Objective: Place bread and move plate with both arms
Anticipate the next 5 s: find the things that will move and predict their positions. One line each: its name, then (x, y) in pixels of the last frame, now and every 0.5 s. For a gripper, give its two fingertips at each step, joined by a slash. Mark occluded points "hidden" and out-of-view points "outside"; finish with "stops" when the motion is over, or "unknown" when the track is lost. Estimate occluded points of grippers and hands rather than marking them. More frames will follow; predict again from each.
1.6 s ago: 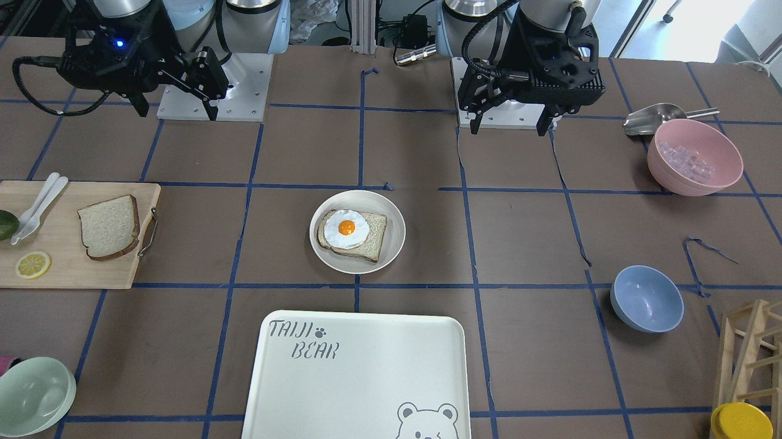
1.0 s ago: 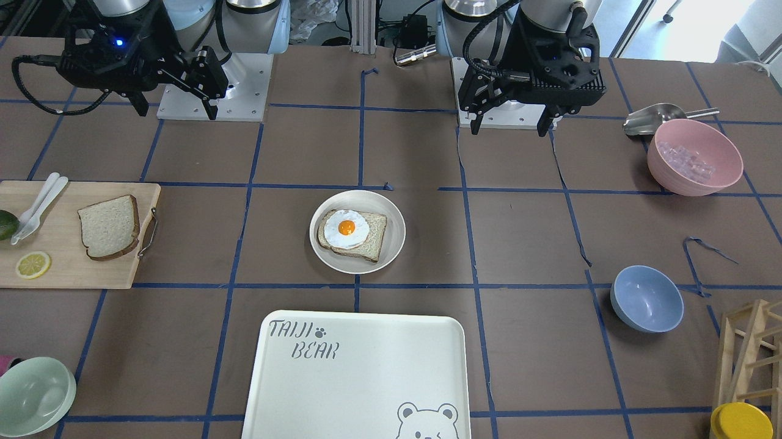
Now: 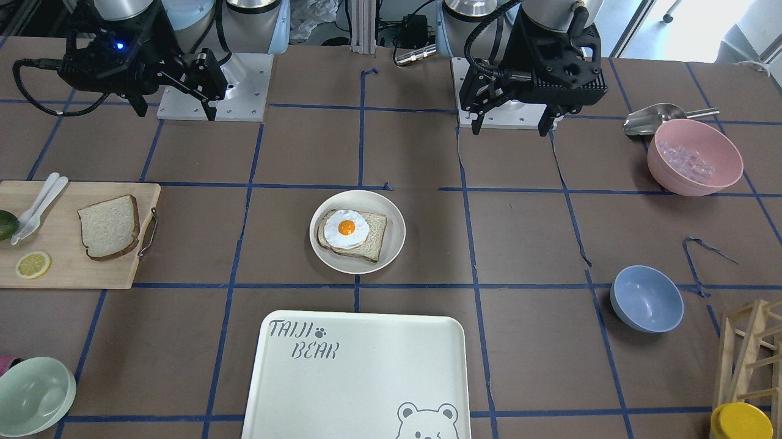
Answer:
robot's right gripper: (211, 117)/(147, 113) (209, 117)/(146, 113) (208, 116)/(145, 114) (175, 129)/(112, 127) (134, 176)/(74, 171) (135, 213)/(79, 208) (135, 211)/(87, 206) (148, 220)/(107, 213) (150, 228)/(117, 220) (146, 237)/(123, 231) (145, 240)/(123, 234)

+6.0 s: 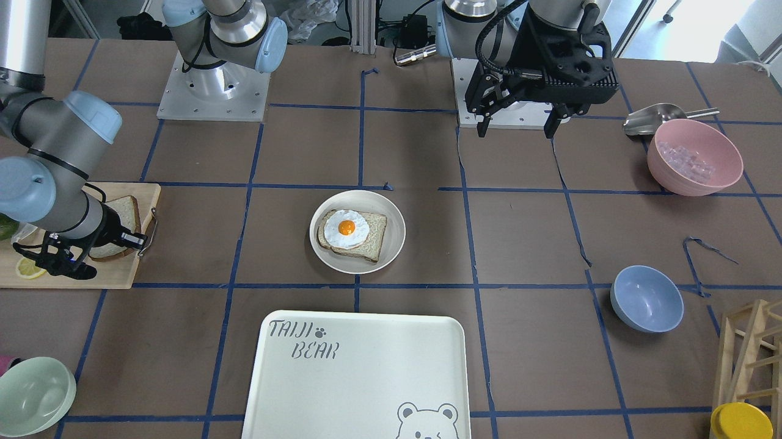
plain bread slice: (111, 227) (119, 219) (128, 211) (147, 205) (226, 204) (306, 204) (357, 207) (351, 217) (351, 224) (352, 230) (352, 233)
robot's right gripper: (140, 246)/(126, 241) (133, 240)/(131, 239) (115, 226)/(113, 226) (165, 208)/(163, 207) (300, 195)/(298, 194) (360, 201)/(359, 200) (360, 216)/(359, 214) (352, 225)/(351, 223) (352, 227)/(351, 226) (357, 236)/(344, 218) (338, 233)/(298, 207)

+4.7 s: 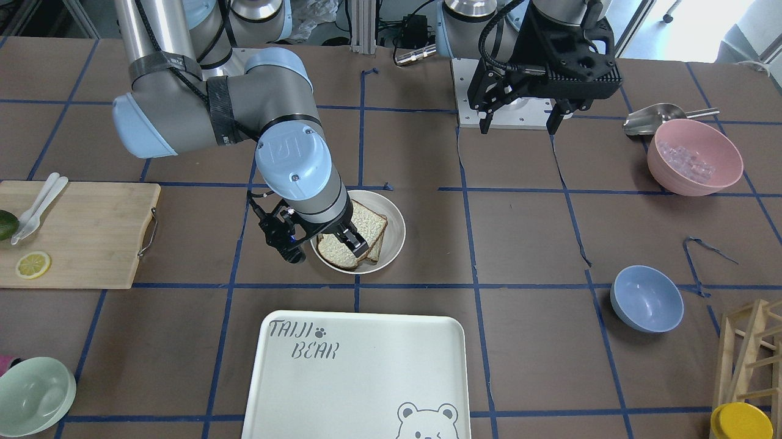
plain bread slice: (352, 233) (352, 233) (352, 233) (352, 233) (352, 233) (352, 233) (352, 233) (354, 239) (358, 252) (361, 272) (361, 311)
round white plate: (357, 232) (357, 232) (357, 232) (357, 232) (357, 232) (357, 232) (358, 232) (359, 236) (361, 247) (364, 267) (363, 305)
egg-topped bread slice: (353, 234) (353, 234) (353, 234) (353, 234) (353, 234) (353, 234) (353, 234) (355, 239) (357, 251) (359, 271) (358, 309)
robot's left gripper: (545, 131)/(484, 130) (529, 155)/(473, 159) (469, 187)/(423, 198) (433, 201)/(394, 209) (424, 205)/(393, 212) (414, 214)/(392, 219) (407, 222)/(394, 224) (401, 225)/(400, 225) (403, 224)/(401, 225) (410, 235)/(408, 235) (416, 284)/(415, 284)
robot's right gripper: (354, 241)/(334, 217) (318, 221)/(273, 200) (294, 199)/(238, 196) (249, 192)/(189, 196) (227, 187)/(164, 192) (214, 181)/(150, 184) (213, 173)/(148, 177) stops

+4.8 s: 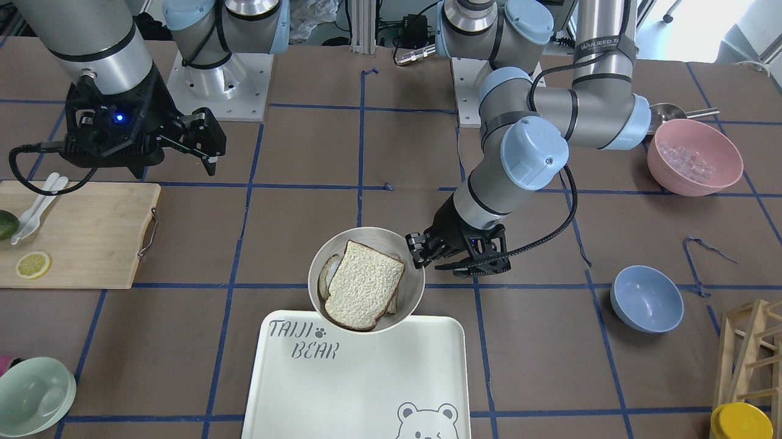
plain bread slice: (363, 285) (356, 358) (353, 391) (353, 398) stops
round white plate: (365, 279) (360, 351) (356, 382) (356, 389) stops
egg-topped bread slice: (360, 284) (354, 356) (350, 387) (350, 394) stops
fried egg: (352, 279) (345, 350) (343, 381) (343, 388) stops
robot's left gripper: (416, 262)/(414, 262) (414, 333)/(412, 333) (410, 373)/(408, 374) (412, 375)/(408, 375) (434, 352)/(391, 355) (453, 246)/(398, 240) (492, 163)/(436, 158) (537, 138)/(476, 135) (542, 134)/(481, 131) stops

